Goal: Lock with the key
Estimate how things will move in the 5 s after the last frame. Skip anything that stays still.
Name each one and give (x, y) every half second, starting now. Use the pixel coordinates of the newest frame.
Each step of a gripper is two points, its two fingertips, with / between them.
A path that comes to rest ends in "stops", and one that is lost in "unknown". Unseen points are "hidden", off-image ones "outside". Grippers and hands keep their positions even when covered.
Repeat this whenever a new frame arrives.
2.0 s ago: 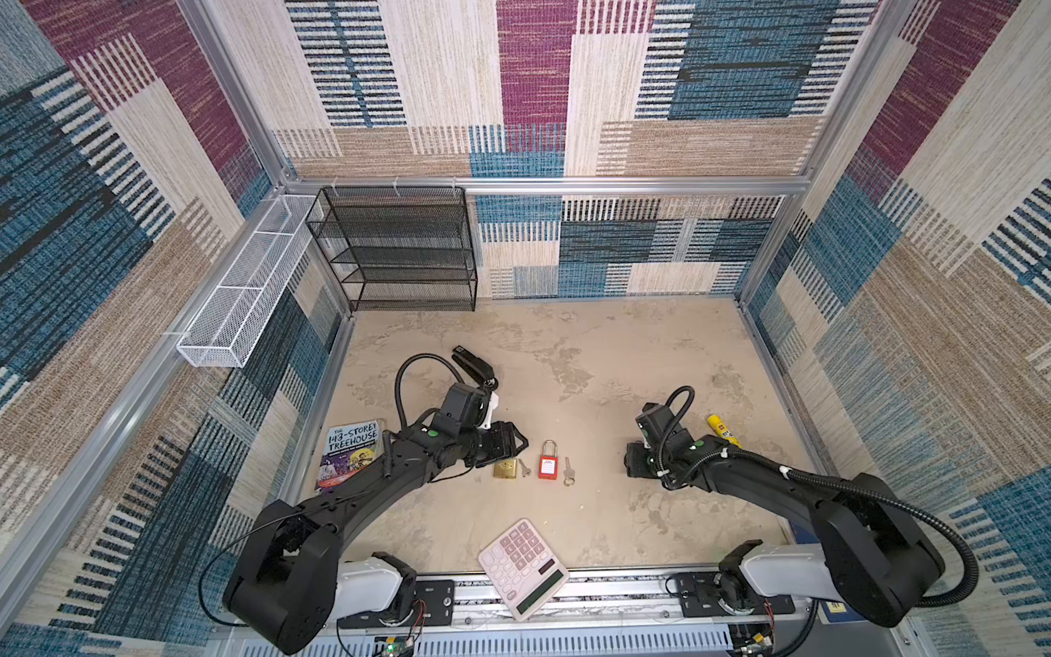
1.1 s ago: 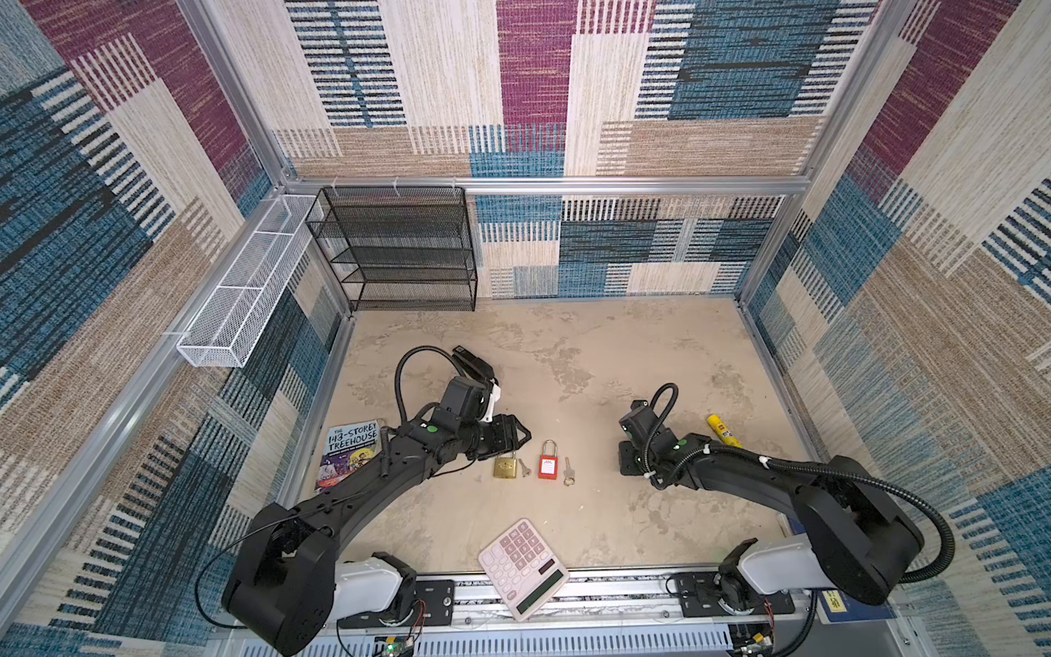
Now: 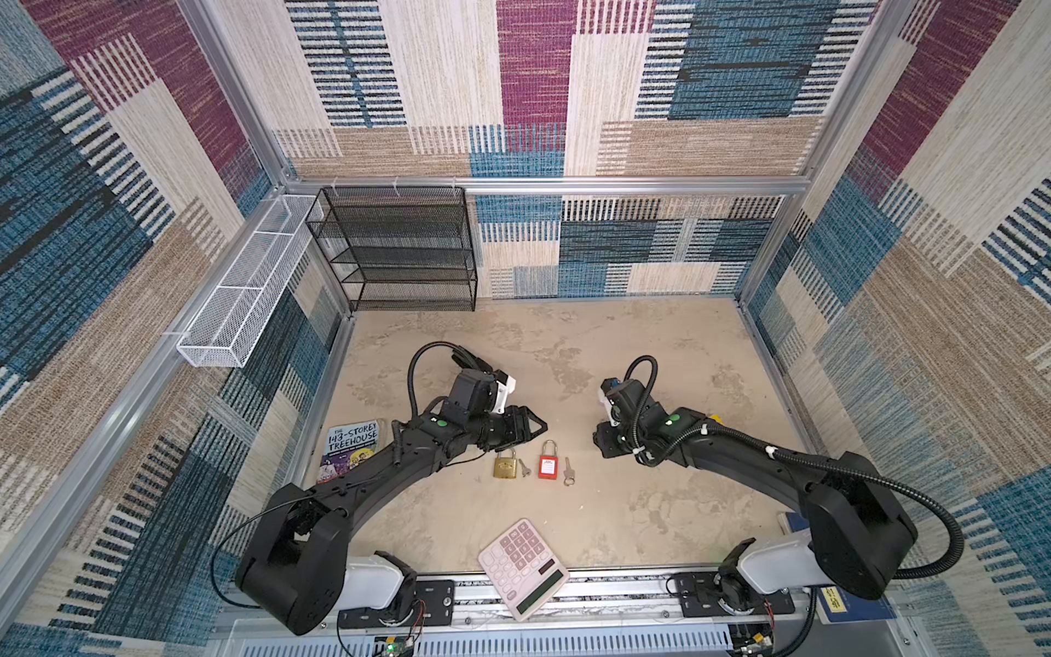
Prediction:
black padlock: (598, 437) (573, 417) (553, 419) (549, 417) (548, 417) (547, 416) (544, 416) (540, 416) (536, 392) (519, 346) (516, 336)
small silver key: hidden hidden hidden hidden hidden hidden hidden hidden (545, 401) (531, 356) (529, 346)
robot's left gripper: (528, 434)/(546, 427) (539, 421)/(554, 413) (544, 419)/(555, 412) (547, 416)/(553, 413) (549, 412)/(549, 412) (546, 415)/(553, 411) (546, 418)/(550, 415) (547, 418)/(550, 416) (536, 392)/(538, 391) (520, 346)/(521, 345) (519, 330)/(520, 330)
robot's right gripper: (595, 440)/(607, 437) (570, 424)/(580, 419) (551, 429)/(560, 421) (545, 427)/(554, 420) (545, 429)/(553, 421) (544, 427)/(552, 419) (541, 427)/(549, 419) (537, 432)/(550, 415) (558, 399)/(578, 381) (553, 352)/(561, 344) (529, 349)/(530, 344)

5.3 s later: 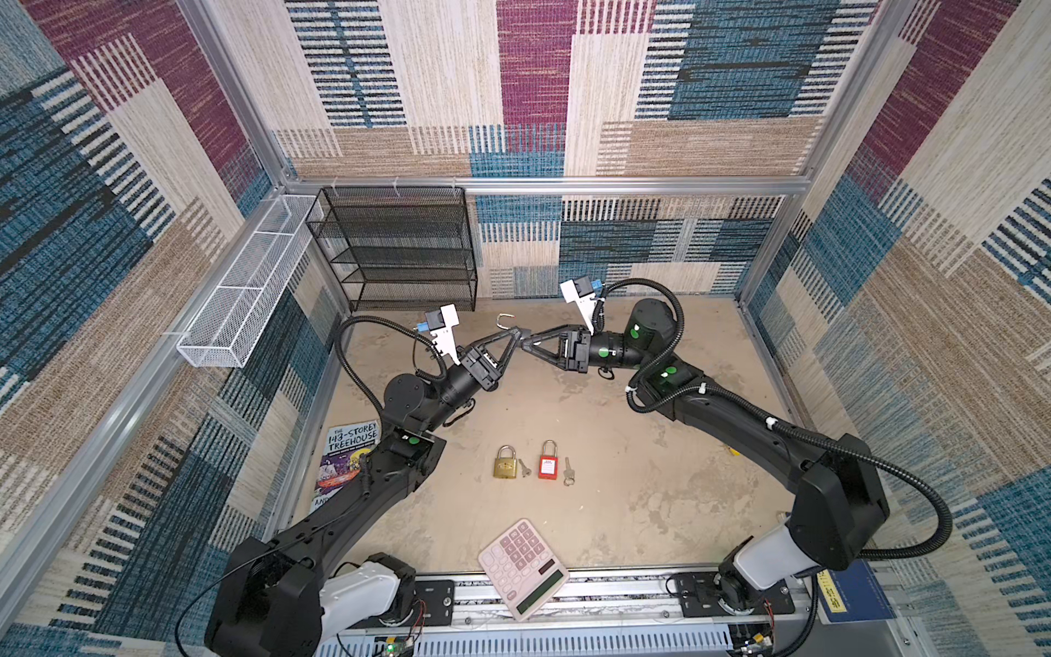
black padlock: (516, 332) (515, 329) (516, 328) (516, 330) (521, 333) (525, 340) (524, 347) (525, 352) (527, 350) (532, 344) (532, 342)

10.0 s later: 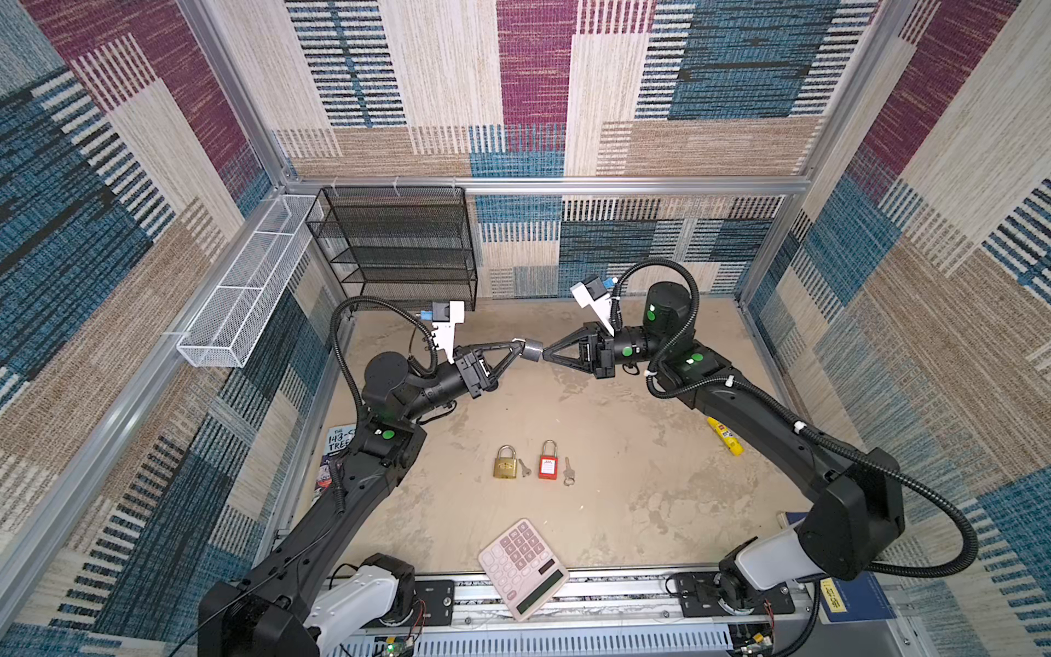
black padlock: (530, 350) (535, 357) (539, 363) (571, 422) (590, 458) (591, 468) stops
small silver key: (544, 355) (563, 347) (582, 338) (605, 327) (617, 321) (619, 320) (619, 320) (619, 322) (626, 341) (634, 395) (624, 435)
robot's left gripper: (518, 344)/(519, 345) (512, 342)/(513, 342) (522, 346)/(522, 346) (571, 421)/(572, 421) (593, 460)/(594, 460) (594, 462)/(594, 463) (592, 463)/(593, 463) (582, 460)/(589, 463) (583, 448)/(591, 453) (572, 423)/(580, 428) (565, 414)/(574, 420)
robot's right gripper: (544, 354)/(544, 353) (552, 354)/(551, 354) (581, 344)/(581, 344) (610, 329)/(611, 329) (622, 325)/(623, 325) (623, 326)/(623, 326) (623, 327)/(623, 326) (622, 328)/(622, 327) (627, 337)/(628, 337) (640, 400)/(641, 401) (623, 441)/(624, 442)

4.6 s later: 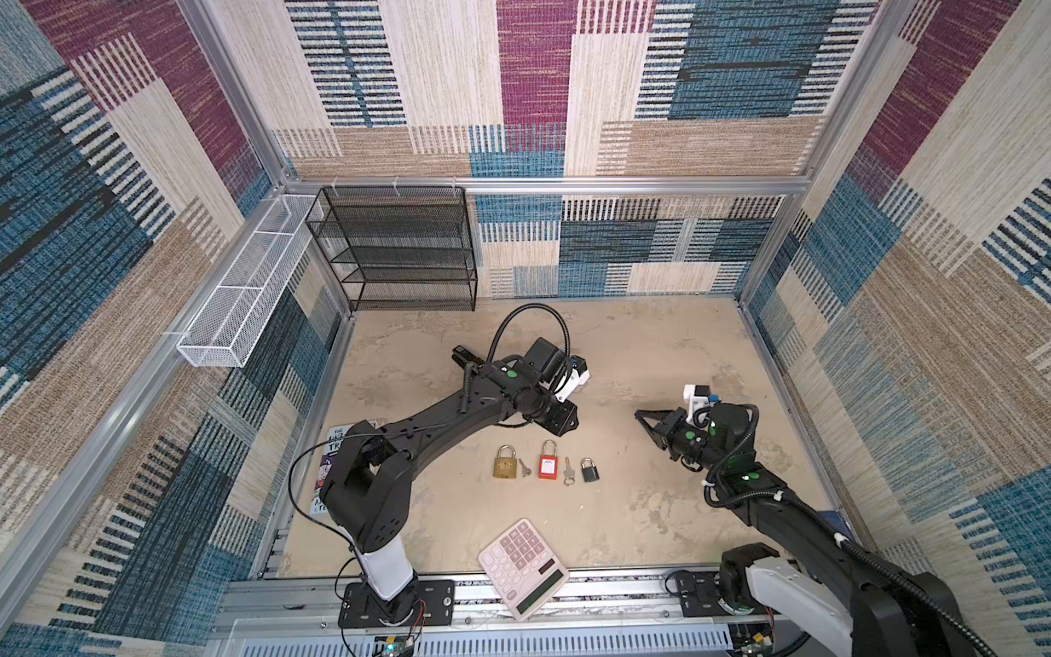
small silver key: (636, 412) (619, 443) (608, 458) (604, 463) stops
robot's left gripper: (568, 421)/(577, 427) (565, 414)/(574, 420) (564, 414)/(573, 420) (563, 416)/(572, 421) (561, 417)/(570, 422) (559, 416)/(568, 422) (535, 404)/(570, 422) (448, 389)/(492, 398) (392, 411)/(440, 409) (383, 418)/(426, 413) (384, 389)/(426, 383)
robot's right gripper: (636, 413)/(636, 414) (619, 446)/(620, 447) (606, 462)/(607, 463) (605, 466)/(605, 467) (604, 466)/(607, 472) (598, 447)/(612, 476) (622, 406)/(646, 433) (676, 368)/(720, 382) (691, 383)/(737, 393) (688, 382)/(734, 390) (687, 380)/(731, 385)

